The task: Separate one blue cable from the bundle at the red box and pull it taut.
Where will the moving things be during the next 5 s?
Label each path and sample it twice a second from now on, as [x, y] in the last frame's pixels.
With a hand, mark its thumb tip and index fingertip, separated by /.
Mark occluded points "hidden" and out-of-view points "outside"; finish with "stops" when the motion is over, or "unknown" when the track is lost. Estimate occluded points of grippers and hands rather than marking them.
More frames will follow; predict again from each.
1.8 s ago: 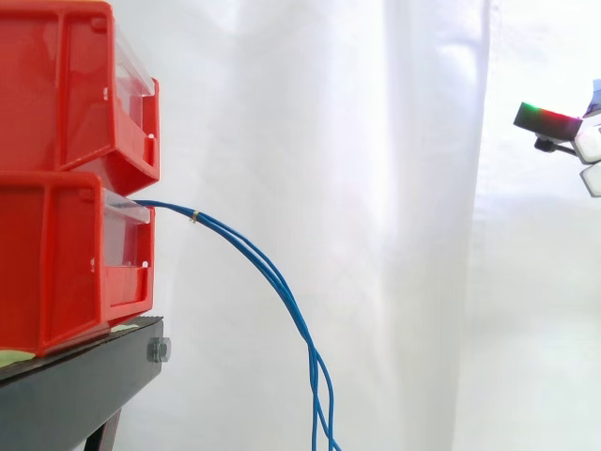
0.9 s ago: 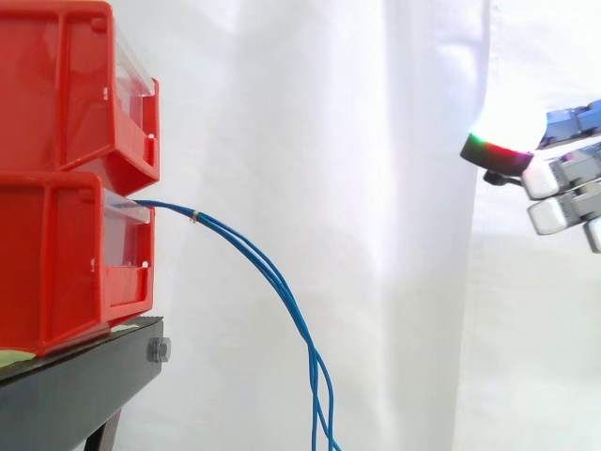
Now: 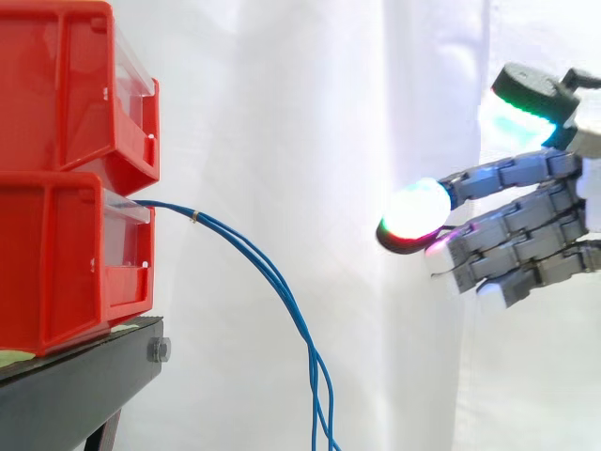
blue cable: [280, 280] [280, 280] [280, 280] [280, 280] [280, 280] [280, 280] [280, 280] [280, 280] [283, 280] [299, 276] [334, 263]
blue cable with tape tag: [279, 275] [279, 275] [279, 275] [279, 275] [279, 275] [279, 275] [279, 275] [279, 275] [282, 275] [294, 267] [322, 249]
blue cable: [272, 281] [272, 281] [272, 281] [272, 281] [272, 281] [272, 281] [272, 281] [272, 281] [275, 280] [289, 271] [318, 248]
five-fingered robot hand: [491, 120]/[395, 215] [451, 175]/[355, 270] [415, 163]/[322, 256] [388, 191]/[295, 282] [364, 212]/[270, 300] [354, 207]/[251, 296] [349, 207]/[239, 299] [327, 200]/[214, 296] [326, 214]/[212, 297] [324, 222]/[225, 283] [322, 217]/[263, 260]

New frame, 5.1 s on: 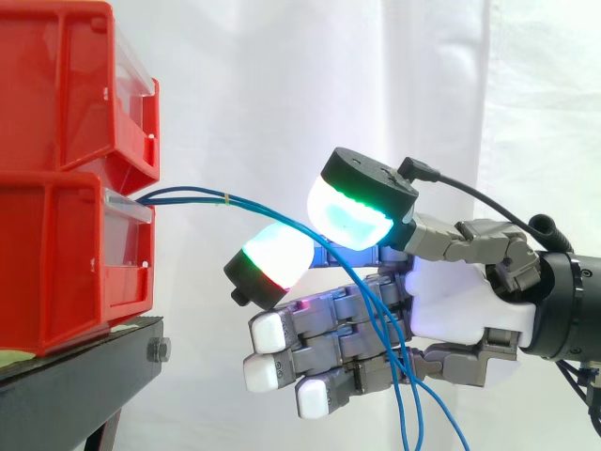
blue cable: [342, 259] [345, 258] [349, 257] [355, 255] [364, 252] [360, 253] [354, 255] [350, 254] stops
blue cable with tape tag: [328, 245] [326, 239] [326, 237] [327, 242] [322, 252] [315, 255] [307, 256] stops
blue cable: [324, 243] [324, 239] [326, 237] [326, 244] [316, 254] [304, 259] [290, 263] [284, 264] stops
five-fingered robot hand: [321, 215]/[272, 255] [317, 212]/[280, 250] [318, 212]/[288, 248] [328, 219]/[295, 249] [339, 229]/[301, 245] [329, 220]/[304, 247] [313, 206]/[307, 250] [309, 204]/[307, 253] [313, 210]/[305, 256] [311, 211]/[304, 256] [305, 208]/[304, 254]

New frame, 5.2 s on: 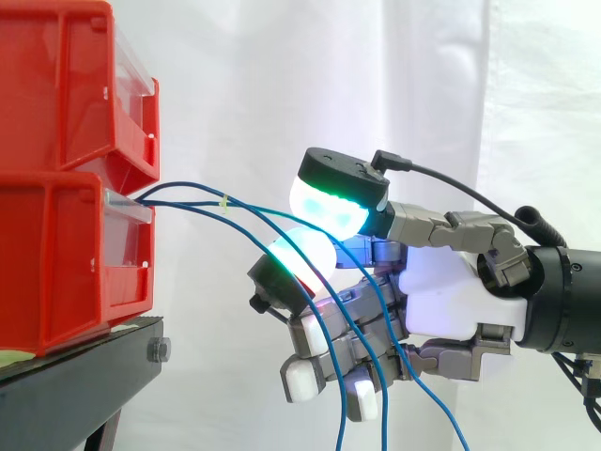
blue cable: [349, 255] [349, 253] [347, 253] [347, 254] [351, 254] [349, 254] [326, 281] [329, 309] [359, 306] [369, 291] [375, 285]
blue cable with tape tag: [304, 257] [304, 257] [304, 257] [304, 257] [304, 257] [304, 257] [301, 257] [298, 259] [292, 263] [286, 267] [286, 267]
blue cable: [283, 266] [283, 266] [283, 266] [283, 266] [283, 266] [283, 266] [280, 270] [272, 276] [264, 280] [259, 283] [259, 283]
five-fingered robot hand: [302, 207]/[303, 254] [304, 206]/[303, 252] [307, 203]/[300, 250] [308, 210]/[302, 253] [313, 195]/[303, 252] [312, 206]/[303, 252] [317, 258]/[312, 299] [361, 304]/[360, 346] [403, 303]/[404, 346] [412, 283]/[412, 329] [411, 274]/[412, 321]

